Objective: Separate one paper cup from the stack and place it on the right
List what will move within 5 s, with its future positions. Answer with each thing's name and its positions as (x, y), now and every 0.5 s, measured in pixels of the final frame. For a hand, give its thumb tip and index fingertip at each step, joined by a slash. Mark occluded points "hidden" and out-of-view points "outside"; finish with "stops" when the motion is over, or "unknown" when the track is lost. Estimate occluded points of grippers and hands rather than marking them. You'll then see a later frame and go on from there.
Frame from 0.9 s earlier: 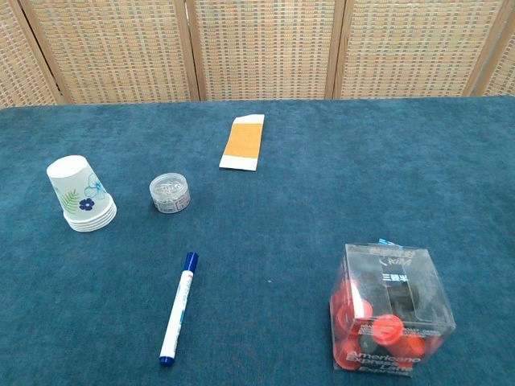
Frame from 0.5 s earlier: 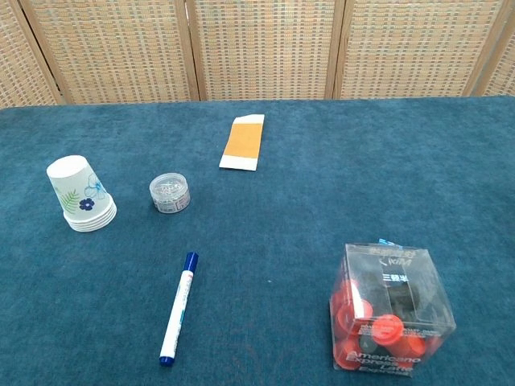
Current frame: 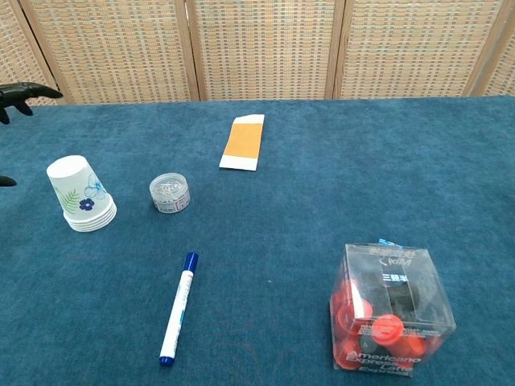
floral paper cup: (80, 191) (80, 191) (78, 186) (79, 130) (144, 76) (243, 92) (276, 108) (281, 114) (283, 112) (284, 109) (285, 109)
stack of floral paper cups: (83, 196) (83, 196) (82, 192) (88, 134) (156, 78) (255, 93) (289, 109) (294, 116) (296, 113) (298, 107) (298, 106)
left robot hand: (15, 183)/(62, 96) (49, 195)/(84, 149) (56, 192)/(80, 153) (64, 140)/(71, 105) (131, 86)/(128, 63) (232, 98)/(228, 83) (265, 113)/(260, 98) (270, 119)/(265, 105) (272, 121)/(266, 106) stops
right robot hand: outside outside outside outside outside (455, 113)/(414, 44) (392, 118)/(350, 60) (340, 114)/(304, 68) (323, 102)/(296, 68) (319, 93)/(303, 78) (319, 93)/(312, 85)

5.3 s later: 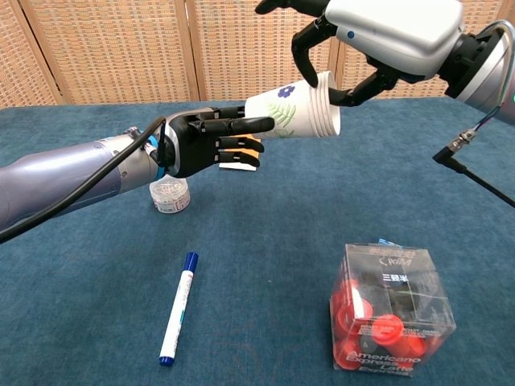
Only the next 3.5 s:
floral paper cup: (284, 109) (244, 100) (146, 88) (44, 134) (11, 178) (15, 193) stops
stack of floral paper cups: (298, 107) (329, 105) (389, 113) (412, 151) (412, 173) (401, 176) (393, 175) (393, 175)
left robot hand: (274, 124)/(267, 109) (233, 112)/(227, 96) (131, 98)/(130, 70) (33, 135)/(38, 106) (0, 169)/(12, 132) outside outside outside
right robot hand: (320, 94)/(315, 86) (351, 88)/(348, 79) (413, 95)/(408, 89) (421, 135)/(417, 134) (415, 157)/(384, 154) (416, 147)/(372, 103) (424, 127)/(386, 31) outside

